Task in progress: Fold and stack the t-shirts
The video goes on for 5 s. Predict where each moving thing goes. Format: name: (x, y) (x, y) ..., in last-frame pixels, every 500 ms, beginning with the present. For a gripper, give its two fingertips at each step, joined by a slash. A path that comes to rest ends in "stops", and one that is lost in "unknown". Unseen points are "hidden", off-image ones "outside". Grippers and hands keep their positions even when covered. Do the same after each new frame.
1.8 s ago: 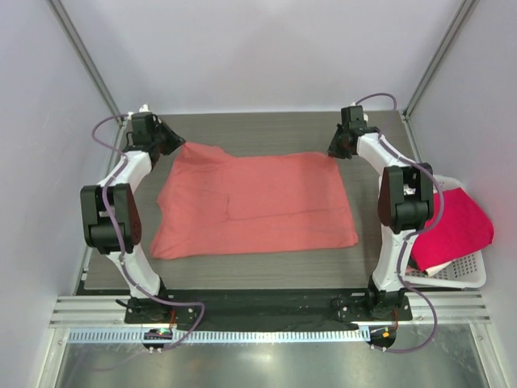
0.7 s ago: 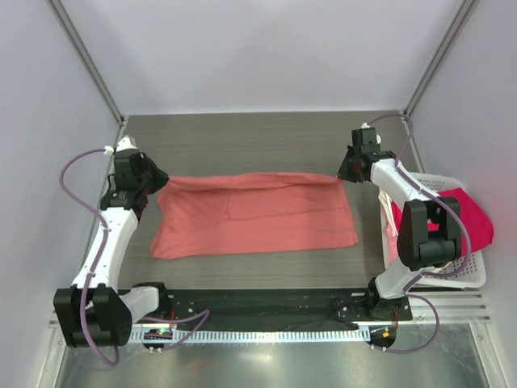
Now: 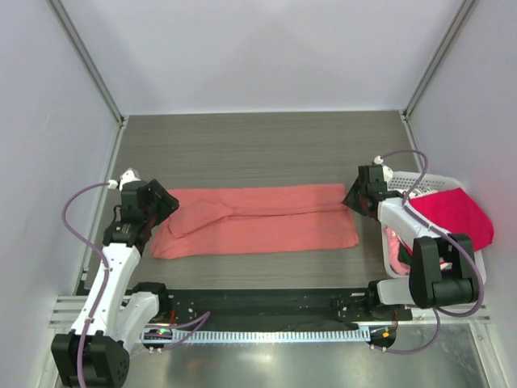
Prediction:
salmon pink t-shirt: (254, 221) (254, 221) (254, 221) (254, 221) (254, 221) (254, 221) (252, 222) (247, 226) (241, 230) (238, 231) (239, 218)
robot's left gripper: (162, 211)/(176, 200) (164, 203)/(182, 188) (172, 196)/(187, 180) (178, 204)/(190, 190) (177, 204)/(189, 191) (176, 204)/(188, 191) (173, 207)/(185, 193) (173, 207)/(184, 194) (169, 208)/(180, 195) (162, 213)/(173, 199) (155, 216)/(164, 200)
robot's right gripper: (346, 202)/(355, 206) (286, 194)/(297, 195) (216, 191)/(224, 190) (203, 203)/(210, 203) (207, 227)/(212, 226) (195, 218)/(202, 213) (191, 203)/(199, 199) (201, 225)/(207, 221) (206, 252)/(212, 245) (206, 238)/(215, 232) (200, 214)/(212, 212)

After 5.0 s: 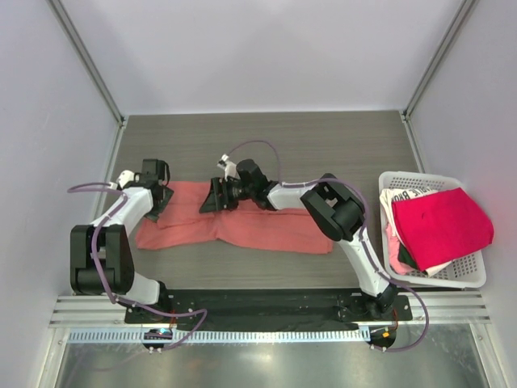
salmon pink t-shirt: (239, 218) (245, 212) stops
robot's left gripper: (155, 215)/(164, 200) (160, 213)/(170, 198) (164, 210)/(175, 195) (171, 178)/(181, 165) (175, 183)/(187, 171) (175, 184)/(186, 173) (174, 184)/(186, 173) (174, 184)/(185, 173) (170, 191)/(182, 179) (162, 188)/(174, 174) (175, 211)/(187, 199)
robot's right gripper: (201, 210)/(213, 209) (222, 204)/(235, 202) (228, 192)/(243, 190) (201, 187)/(212, 187) (188, 191)/(199, 190) (187, 194)/(197, 192) (186, 210)/(193, 208) (187, 252)/(195, 247) (226, 205)/(237, 203) (315, 196)/(317, 196) (327, 207)/(327, 207)

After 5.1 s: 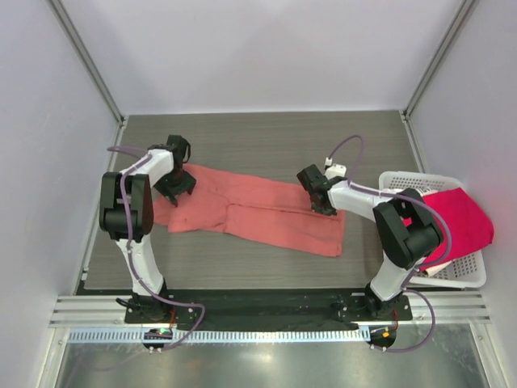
salmon pink t-shirt: (247, 210) (236, 213) (235, 220) (234, 226) (234, 226) (235, 224) (243, 212) (255, 196) stops
robot's left gripper: (177, 205)/(189, 194) (190, 173)/(202, 165) (232, 158)/(248, 149) (227, 143)/(248, 130) (201, 203)/(224, 190) (189, 228)/(212, 217) (193, 235)/(215, 224) (199, 235)/(221, 224) (208, 245)/(227, 236) (212, 256)/(226, 250) (216, 261)/(226, 256)
robot's right gripper: (326, 211)/(327, 211) (274, 253)/(274, 253) (254, 246)/(262, 245) (280, 201)/(295, 203) (265, 178)/(279, 182) (267, 168)/(276, 171) (275, 155)/(276, 155) (289, 126)/(303, 133) (284, 205)/(294, 208) (284, 258)/(295, 260) (292, 262)/(293, 262)

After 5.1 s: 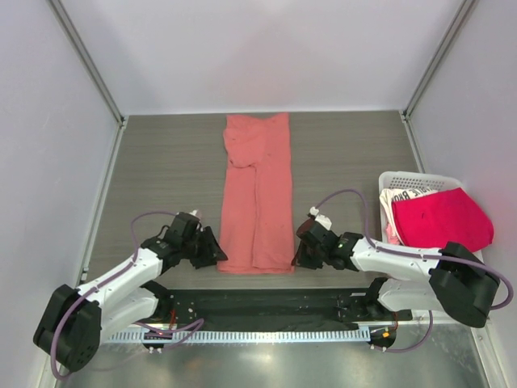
salmon pink t-shirt: (258, 195) (259, 196) (261, 189) (262, 171) (261, 164) (261, 162) (261, 162) (261, 163) (262, 165) (263, 168) (272, 187)
robot's left gripper: (217, 262)/(226, 257) (225, 266)/(226, 265) (232, 237)/(232, 237) (229, 187)/(229, 187) (229, 165)/(229, 165) (218, 185)/(234, 169) (222, 210)/(234, 199) (227, 209)/(235, 202) (232, 209)/(239, 202) (234, 211)/(234, 211) (232, 219)/(232, 219)
robot's right gripper: (294, 263)/(294, 263) (297, 264)/(297, 264) (297, 232)/(297, 232) (304, 174)/(304, 174) (294, 160)/(294, 160) (295, 168)/(308, 173) (292, 198)/(304, 203) (294, 200)/(296, 201) (293, 200)/(294, 201) (296, 204)/(297, 205) (305, 217)/(306, 217)

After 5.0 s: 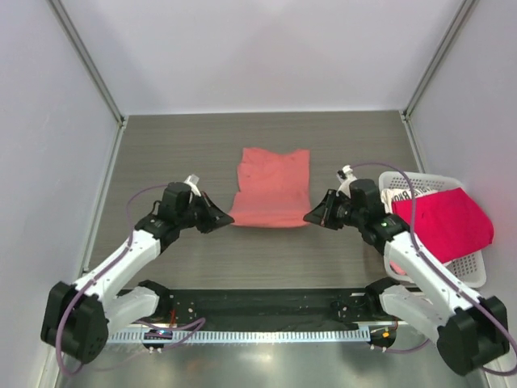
salmon pink t-shirt: (273, 189) (275, 195) (279, 192) (278, 182) (278, 183) (278, 183) (278, 183) (223, 178) (205, 178) (190, 177) (175, 177)
robot's left gripper: (232, 219)/(232, 219) (235, 211)/(236, 210) (244, 187)/(244, 187) (245, 158)/(245, 157) (231, 175)/(247, 160) (239, 183)/(249, 177) (244, 184)/(244, 184) (194, 178)/(194, 178) (124, 186)/(145, 171) (201, 173)/(229, 163) (220, 216)/(247, 216)
robot's right gripper: (306, 217)/(307, 218) (314, 218)/(315, 218) (319, 192)/(320, 192) (311, 160)/(313, 161) (307, 165)/(320, 171) (308, 180)/(321, 185) (309, 181)/(319, 185) (308, 181)/(317, 185) (306, 185)/(314, 189) (312, 181)/(330, 188) (320, 207)/(342, 212)

